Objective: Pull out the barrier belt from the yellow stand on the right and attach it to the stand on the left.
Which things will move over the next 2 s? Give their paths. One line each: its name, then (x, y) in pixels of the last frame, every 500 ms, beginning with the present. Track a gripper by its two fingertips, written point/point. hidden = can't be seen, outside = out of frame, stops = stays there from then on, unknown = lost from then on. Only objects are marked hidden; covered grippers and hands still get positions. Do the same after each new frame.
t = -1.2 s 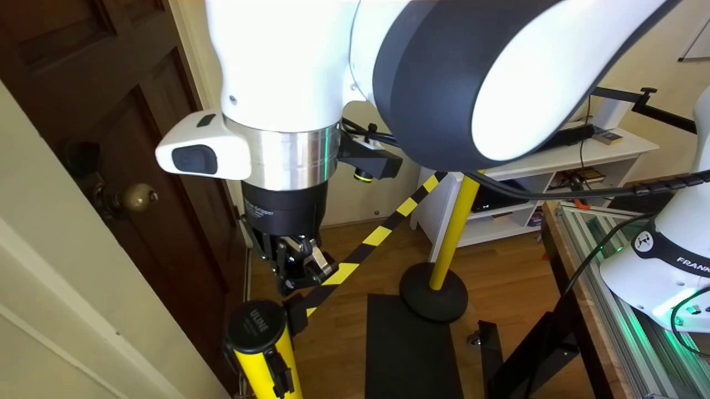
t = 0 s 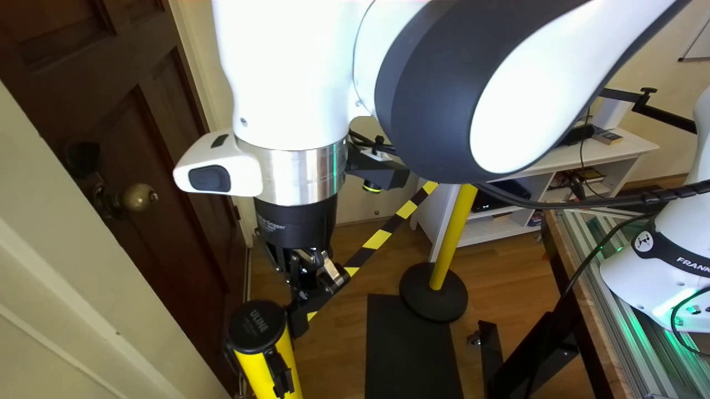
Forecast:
gripper: (301, 299)/(302, 299) (303, 302)/(303, 302) (301, 290)/(301, 291) (382, 231)/(412, 251) (546, 105)/(643, 138)

